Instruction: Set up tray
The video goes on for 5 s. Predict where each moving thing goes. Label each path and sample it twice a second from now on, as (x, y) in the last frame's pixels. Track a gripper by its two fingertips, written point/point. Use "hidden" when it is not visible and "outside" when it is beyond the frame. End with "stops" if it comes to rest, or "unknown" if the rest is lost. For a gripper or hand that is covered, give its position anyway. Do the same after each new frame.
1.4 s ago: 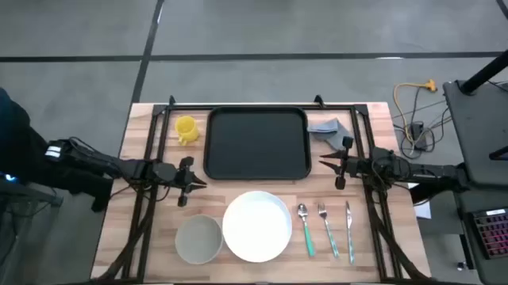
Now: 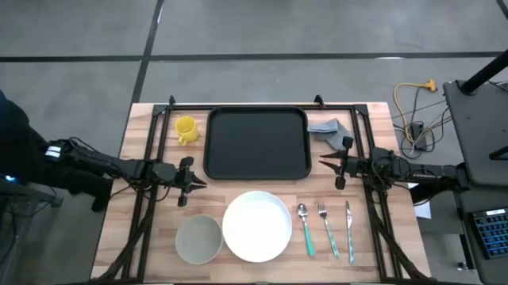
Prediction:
robot's left gripper: (207, 185)/(207, 186) (207, 185)/(207, 186) (207, 185)/(207, 186) (207, 185)/(207, 186) (207, 185)/(207, 186) (207, 185)/(207, 186) (207, 185)/(207, 186) (211, 181)/(210, 182) (208, 169)/(207, 171) (213, 169)/(213, 170) (210, 152)/(210, 154)

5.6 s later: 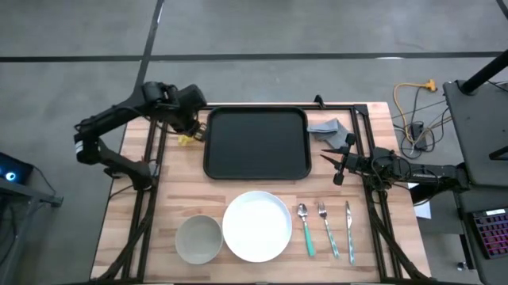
yellow mug: (187, 130) (187, 130) (187, 130) (187, 130) (187, 130) (187, 130) (187, 130) (187, 130) (187, 130) (187, 122) (187, 112)
robot's left gripper: (193, 129)/(194, 130) (189, 141)/(191, 141) (192, 140)/(193, 140) (188, 132)/(189, 133) (193, 129)/(194, 130) (186, 123)/(192, 127) (185, 126)/(191, 131) (184, 134)/(190, 139) (185, 135)/(190, 140) (189, 134)/(189, 134) (190, 121)/(190, 121)

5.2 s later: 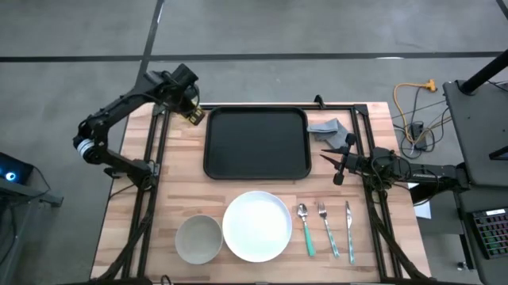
yellow mug: (187, 108) (206, 110) (218, 113) stops
robot's left gripper: (192, 112)/(192, 112) (214, 107)/(214, 107) (224, 119)/(224, 119) (226, 120)/(226, 120) (225, 123)/(225, 123) (224, 119)/(224, 119) stops

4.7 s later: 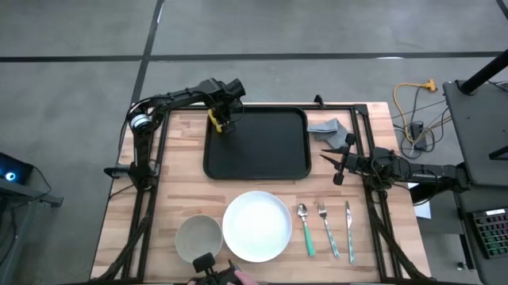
robot's left gripper: (224, 120)/(224, 120) (222, 117)/(224, 121) (219, 108)/(221, 113) (221, 112)/(224, 116) (226, 120)/(229, 125) (232, 136)/(235, 141) (231, 143)/(234, 148) (234, 155)/(238, 160) (237, 176)/(241, 180) (236, 190)/(240, 193) (236, 194)/(240, 197)

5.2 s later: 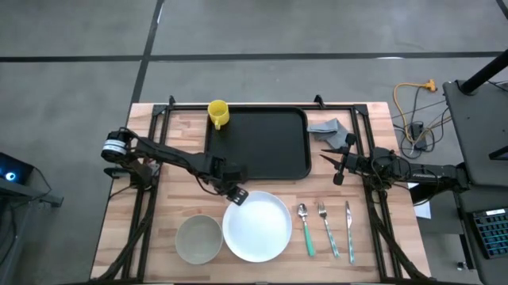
white plate: (257, 226) (257, 226) (257, 226) (259, 227) (263, 227) (266, 221) (269, 205) (260, 186) (252, 170) (243, 160) (238, 150)
robot's left gripper: (234, 195)/(237, 198) (236, 198)/(239, 200) (237, 198)/(241, 201) (240, 203)/(243, 205) (243, 205)/(243, 205) (244, 201)/(244, 201) (245, 185)/(245, 185) (235, 167)/(235, 167) (226, 158)/(226, 158) (216, 151)/(216, 151) (211, 144)/(211, 144)

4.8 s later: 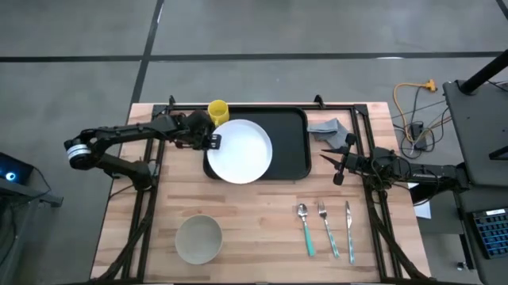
robot's left gripper: (212, 146)/(212, 146) (209, 145)/(209, 145) (209, 147)/(209, 147) (208, 149)/(208, 149) (207, 148)/(209, 148) (209, 148)/(213, 148) (216, 154)/(219, 155) (217, 172)/(219, 175) (217, 184)/(219, 187) (210, 203)/(211, 207) (200, 213)/(200, 218)

